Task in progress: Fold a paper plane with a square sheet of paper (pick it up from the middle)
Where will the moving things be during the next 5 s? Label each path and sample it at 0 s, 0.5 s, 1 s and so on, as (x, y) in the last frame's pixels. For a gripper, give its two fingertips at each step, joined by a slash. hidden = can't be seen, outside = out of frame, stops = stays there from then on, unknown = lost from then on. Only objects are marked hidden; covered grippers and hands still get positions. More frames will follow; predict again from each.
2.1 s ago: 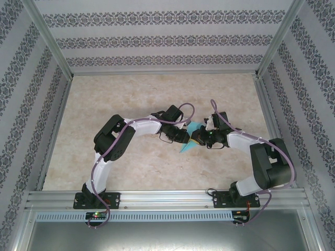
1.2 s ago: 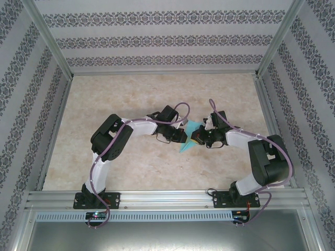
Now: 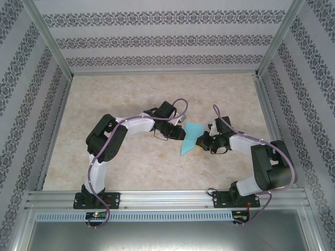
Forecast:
robot's right gripper: (196, 144)/(196, 144) (196, 145)/(197, 145) (196, 144)/(196, 144) (192, 141)/(192, 141) (191, 139)/(194, 143) (188, 142)/(191, 145) (191, 143)/(192, 144) (191, 144)/(192, 145) (191, 142)/(193, 143) (191, 142)/(191, 143) (189, 140)/(190, 141)

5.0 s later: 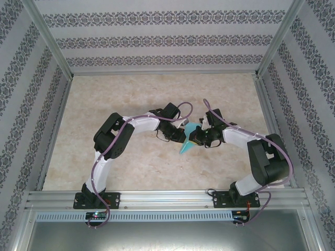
robot's right gripper: (189, 140)/(190, 141) (188, 139)/(189, 140) (189, 136)/(191, 138) (190, 136)/(192, 137) (189, 138)/(189, 139) (188, 139)/(188, 139) (186, 138)/(187, 139) (185, 139)/(186, 139) (184, 138)/(185, 139) stops

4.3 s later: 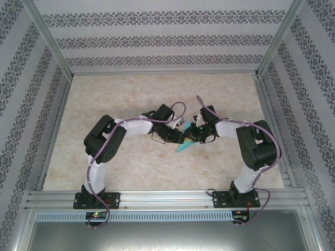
robot's right gripper: (184, 137)/(184, 138) (183, 137)/(184, 138) (185, 132)/(187, 134) (187, 131)/(189, 133) (184, 133)/(186, 134) (183, 134)/(184, 135) (182, 134)/(183, 135) (182, 134)/(183, 135) (182, 135)/(183, 136) (182, 136)/(183, 137) (185, 134)/(186, 135)

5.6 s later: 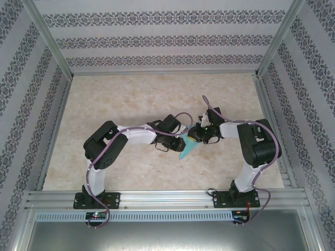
robot's left gripper: (181, 148)/(183, 149) (181, 148)/(183, 149) (181, 148)/(183, 149) (181, 148)/(182, 150) (181, 148)/(183, 150) (181, 148)/(183, 150) (181, 148)/(183, 150) (180, 151)/(182, 152) (183, 152)/(185, 153) (184, 156)/(186, 157) (185, 156)/(188, 158)
robot's right gripper: (187, 136)/(188, 137) (187, 134)/(188, 135) (189, 130)/(190, 130) (194, 124)/(195, 125) (198, 122)/(199, 123) (187, 142)/(188, 143) stops

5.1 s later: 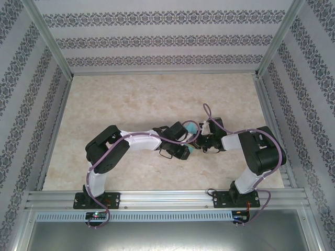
robot's left gripper: (185, 156)/(187, 157) (183, 155)/(186, 156) (187, 155)/(191, 158) (180, 137)/(185, 139) (185, 134)/(191, 136) (184, 138)/(190, 139) stops
robot's right gripper: (186, 143)/(186, 143) (187, 143)/(187, 143) (188, 145)/(188, 145) (189, 144)/(189, 145) (189, 148)/(189, 148) (188, 148)/(188, 149) (187, 148)/(188, 149) (183, 151)/(183, 151) (182, 153)/(183, 154) (185, 157)/(186, 157) (187, 158)/(188, 158)

